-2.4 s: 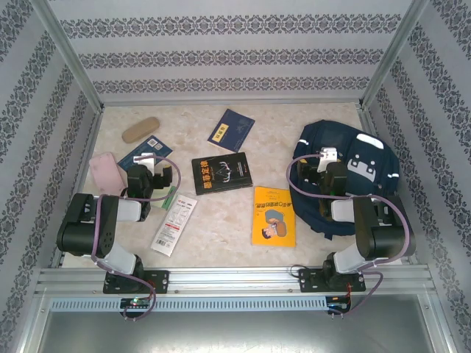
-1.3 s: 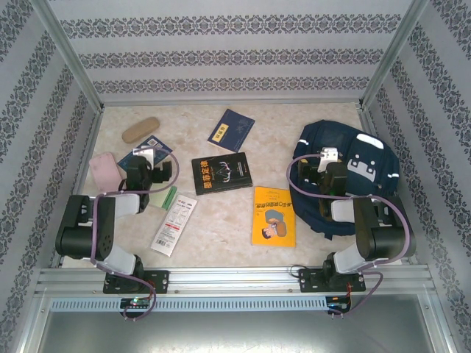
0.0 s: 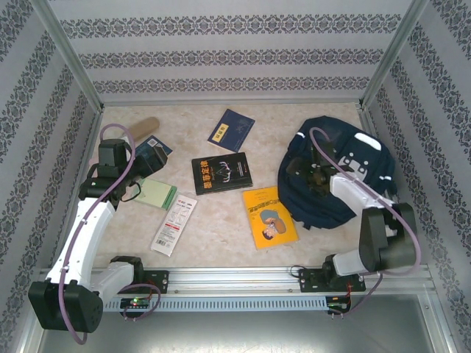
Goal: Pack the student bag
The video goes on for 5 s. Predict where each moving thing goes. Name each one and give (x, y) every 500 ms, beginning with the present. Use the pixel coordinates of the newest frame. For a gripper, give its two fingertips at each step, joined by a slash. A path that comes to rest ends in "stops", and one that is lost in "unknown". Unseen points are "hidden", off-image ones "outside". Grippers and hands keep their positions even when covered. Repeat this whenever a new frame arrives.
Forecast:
navy backpack: (336, 172) (311, 164) (294, 160) (294, 160) (279, 157) (275, 156) (272, 156) stops
yellow book: (270, 217) (252, 221) (249, 223) stops
black book with antler picture: (222, 173) (218, 172) (203, 169) (203, 169) (190, 161) (182, 157) stops
navy book with yellow label: (231, 130) (231, 130) (230, 129) (230, 129) (230, 122) stops
blue book with QR code: (145, 157) (145, 157) (145, 157) (145, 157) (133, 155) (129, 154) stops
robot's left gripper: (139, 167)/(162, 155) (144, 172)/(167, 163) (144, 172)/(168, 164) (157, 174)/(179, 166) (178, 171)/(202, 166) (201, 173)/(225, 170) (247, 183)/(265, 185) (267, 205)/(280, 210) (267, 207)/(277, 212) (273, 202)/(281, 206) (276, 201)/(276, 202)
robot's right gripper: (293, 170)/(313, 185) (242, 153)/(263, 164) (219, 141)/(240, 150) (254, 162)/(277, 168) (227, 168)/(249, 172) (227, 156)/(249, 159) (284, 168)/(305, 176) (290, 188)/(304, 196) (293, 190)/(301, 200) (293, 193)/(300, 201) (293, 195)/(298, 201)

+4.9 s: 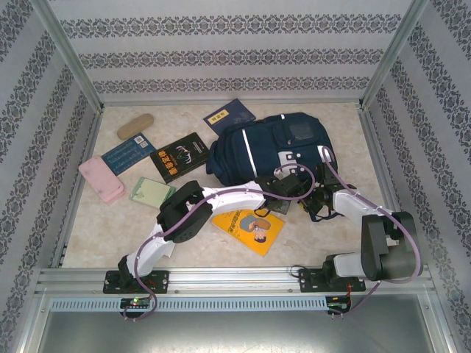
navy backpack: (271, 154) (271, 154) (272, 152) (278, 151) (289, 153) (290, 153) (293, 152) (298, 150) (302, 146) (304, 142) (304, 142)
robot's left gripper: (276, 202)/(276, 202) (263, 202)/(263, 202) (229, 191)/(230, 191) (232, 185)/(232, 185) (270, 205)/(271, 205) (270, 207)/(271, 207) (260, 203)/(261, 203) (228, 173)/(228, 173) (234, 185)/(234, 185) (240, 178)/(247, 181) (248, 170)/(258, 170)
robot's right gripper: (293, 195)/(298, 202) (296, 197)/(297, 197) (300, 195)/(300, 195) (310, 182)/(311, 183) (320, 169)/(328, 180) (289, 193)/(296, 203) (295, 198)/(295, 199) (309, 191)/(309, 191) (324, 174)/(325, 174) (322, 162)/(329, 172) (290, 171)/(297, 178)

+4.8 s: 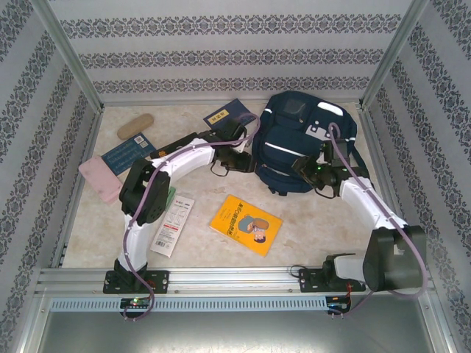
navy backpack: (304, 142) (304, 142) (304, 142) (304, 142) (306, 146) (310, 153) (311, 158) (311, 158) (313, 156) (313, 154) (304, 151)
robot's left gripper: (242, 168)/(252, 169) (254, 171)/(263, 170) (256, 172)/(264, 170) (259, 173)/(263, 171) (256, 170)/(257, 170) (279, 188)/(279, 188) (288, 203)/(289, 203) (267, 189)/(267, 189) (256, 155)/(256, 155) (250, 151)/(260, 152) (230, 145)/(255, 145)
robot's right gripper: (296, 167)/(303, 174) (288, 173)/(296, 180) (287, 174)/(295, 180) (287, 174)/(294, 180) (283, 173)/(291, 181) (296, 179)/(307, 193) (307, 194)/(312, 203) (312, 200)/(312, 201) (317, 198)/(317, 198) (316, 187)/(320, 192) (321, 185)/(329, 193)

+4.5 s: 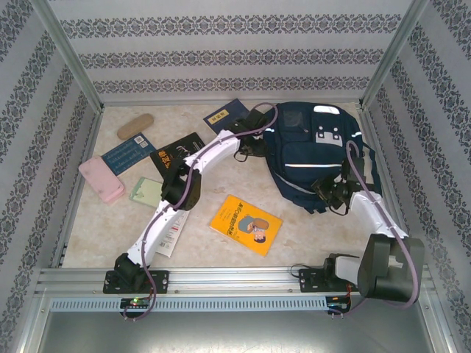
navy backpack: (313, 154) (304, 151) (294, 147) (285, 145) (283, 146) (272, 153) (267, 157) (268, 157) stops
yellow book: (246, 225) (246, 225) (246, 225) (246, 225) (246, 225) (246, 225) (246, 225) (246, 225) (246, 225) (244, 225) (234, 224)
robot's left gripper: (250, 151)/(260, 152) (231, 145)/(255, 145) (210, 163)/(235, 161) (198, 168)/(223, 164) (199, 170)/(224, 166) (194, 173)/(220, 168) (170, 172)/(196, 163) (171, 175)/(196, 166) (194, 190)/(212, 185) (213, 202)/(225, 200) (207, 212)/(213, 211)
robot's right gripper: (315, 188)/(320, 193) (321, 185)/(329, 192) (265, 181)/(274, 185) (251, 159)/(262, 162) (280, 163)/(292, 167) (241, 175)/(253, 176) (226, 162)/(239, 158) (229, 165)/(240, 161) (251, 184)/(265, 181) (275, 233)/(284, 231) (264, 232)/(270, 231)

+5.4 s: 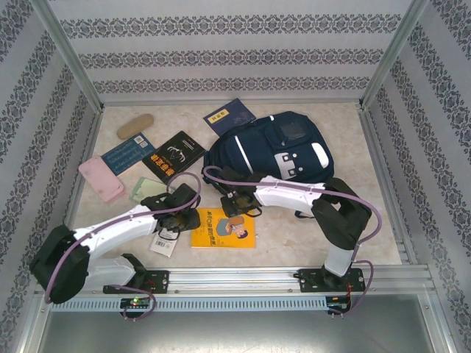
yellow book: (223, 227) (223, 227) (217, 224) (211, 222) (209, 221) (208, 221) (206, 221) (215, 218) (218, 213) (216, 210) (207, 199)
white flat package with barcode: (172, 225) (172, 225) (166, 227) (160, 228) stops
robot's left gripper: (185, 224)/(195, 222) (197, 206)/(203, 205) (201, 207)/(205, 206) (181, 220)/(186, 219) (182, 219)/(193, 216) (186, 228)/(200, 222) (187, 228)/(198, 224) (196, 228)/(204, 222) (203, 221)/(208, 217) (209, 211)/(212, 208) (199, 203)/(201, 201)
robot's right gripper: (230, 211)/(235, 209) (240, 223)/(241, 223) (242, 235)/(243, 235) (220, 201)/(221, 201) (223, 202)/(230, 200) (227, 221)/(236, 220) (223, 222)/(228, 222) (230, 217)/(234, 217) (234, 215)/(237, 214) (228, 217)/(232, 217) (226, 192)/(236, 190)

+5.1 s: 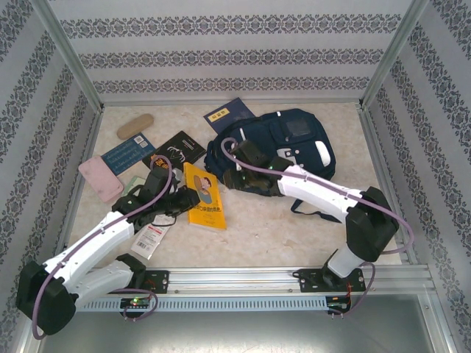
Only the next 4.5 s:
navy backpack: (272, 152) (272, 152) (272, 152) (270, 150) (267, 148) (264, 148) (263, 149) (270, 153) (280, 163) (294, 166)
yellow book: (205, 196) (201, 193) (197, 184) (204, 165) (230, 150) hidden hidden hidden hidden hidden
robot's left gripper: (196, 200)/(199, 199) (192, 197)/(195, 196) (190, 191)/(193, 190) (191, 170)/(194, 168) (221, 154)/(223, 152) (258, 151)/(260, 150) (273, 165)/(281, 160) (249, 161)/(268, 153) (205, 167)/(227, 157) (176, 163)/(199, 153)
robot's right gripper: (229, 180)/(239, 177) (232, 154)/(242, 150) (238, 157)/(239, 157) (245, 135)/(246, 135) (254, 125)/(255, 125) (257, 120)/(257, 120) (262, 121)/(263, 121) (270, 128)/(271, 128) (268, 142)/(268, 142) (261, 153)/(272, 154)

